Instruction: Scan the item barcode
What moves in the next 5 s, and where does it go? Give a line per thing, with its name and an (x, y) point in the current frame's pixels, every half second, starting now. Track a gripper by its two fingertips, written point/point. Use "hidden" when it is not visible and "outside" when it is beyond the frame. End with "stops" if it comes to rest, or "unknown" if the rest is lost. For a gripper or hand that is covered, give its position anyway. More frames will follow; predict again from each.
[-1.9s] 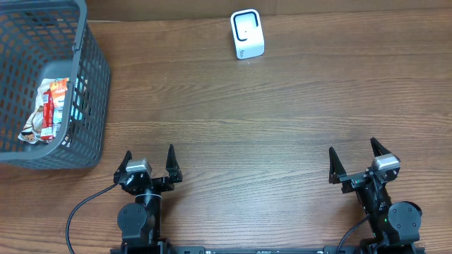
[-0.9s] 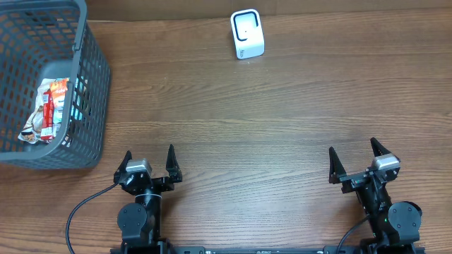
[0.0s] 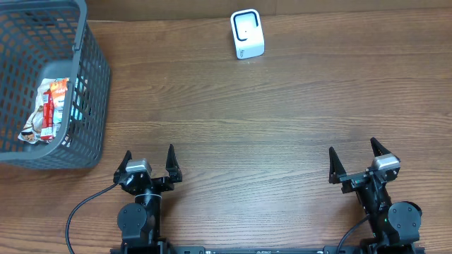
teal and orange snack packet: (65, 101) (65, 101) (65, 101) hidden (65, 101) (65, 101) (65, 101) (65, 101) (64, 99) (41, 78) (20, 49)
robot's left gripper: (133, 152)/(169, 147) (137, 152)/(173, 149) (112, 142)/(158, 139) (85, 70)/(138, 71) outside/(44, 60) (16, 92)/(55, 81) (52, 101)/(83, 94) (69, 112)/(93, 105) (72, 109)/(88, 105) (49, 90)/(67, 85) (1, 59)/(24, 51)

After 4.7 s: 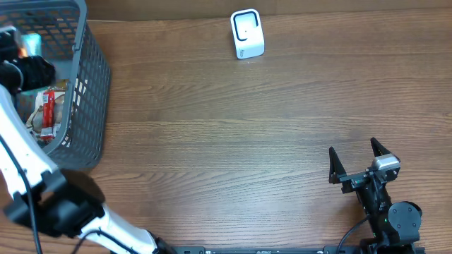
teal and orange snack packet: (27, 64) (16, 39) (134, 60) (232, 93) (284, 123) stops
robot's left gripper: (28, 75)/(49, 69) (20, 57)/(44, 48) (127, 70)/(151, 66) (228, 102)/(248, 104) (274, 130)/(292, 133) (268, 132)/(302, 135) (272, 104)/(309, 109) (259, 106)/(285, 111) (257, 113)/(277, 117) (127, 36)/(167, 25) outside/(33, 48)

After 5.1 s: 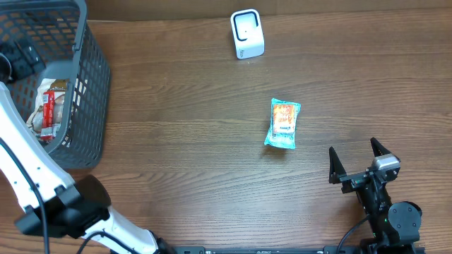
beige and brown pouch: (49, 112) (49, 112) (49, 112) (49, 112) (53, 109) (55, 107) (55, 106) (42, 93) (15, 61) (58, 47) (149, 70)
red stick packet: (47, 115) (47, 115) (47, 115) (47, 115) (50, 114) (53, 113) (53, 110) (40, 96) (15, 74) (56, 63) (143, 81)
robot's left gripper: outside/(35, 60) (23, 102)/(59, 89) (43, 122)/(74, 113) (37, 116)/(69, 109) (49, 115)/(78, 110) (61, 114)/(79, 111) (68, 112)/(69, 112) (51, 97)/(52, 97) (10, 65)/(11, 65) (51, 40)/(52, 39) (160, 82)/(161, 82)

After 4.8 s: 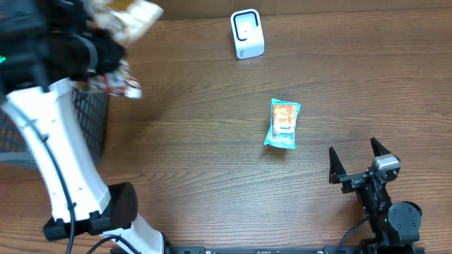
beige and brown pouch: (113, 48) (202, 103) (208, 127) (210, 137) (210, 138) (210, 137) (210, 137) (210, 138) (207, 140) (204, 140) (201, 139)
red stick packet: (107, 64) (196, 108) (202, 132) (205, 141) (205, 141) (206, 141) (207, 141) (206, 142) (203, 143) (199, 142) (196, 141)
robot's left gripper: (121, 56)/(123, 55) (202, 107)/(203, 107) (205, 138)/(217, 136) (201, 141)/(220, 138) (200, 127)/(223, 124) (216, 142)/(217, 142) (219, 135)/(225, 134) (225, 131)/(237, 130) (220, 145)/(230, 144) (219, 140)/(230, 139) (214, 137)/(224, 137)

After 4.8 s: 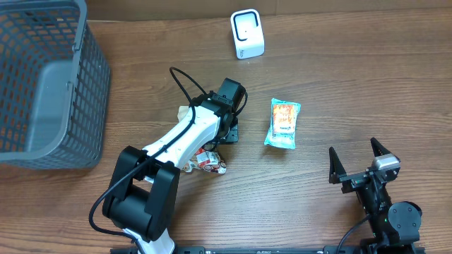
robot's left gripper: (214, 138)/(225, 137) (215, 131)/(227, 130) (168, 93)/(193, 85) (143, 97)/(176, 84) stops
robot's right gripper: (332, 149)/(370, 139) (332, 149)/(370, 139) (332, 149)/(370, 139) (330, 149)/(366, 139) (359, 129)/(404, 120) (353, 92)/(399, 85) (304, 103)/(322, 102) (257, 133)/(276, 129) (263, 121)/(281, 118) (270, 117)/(285, 116) (271, 120)/(285, 119)

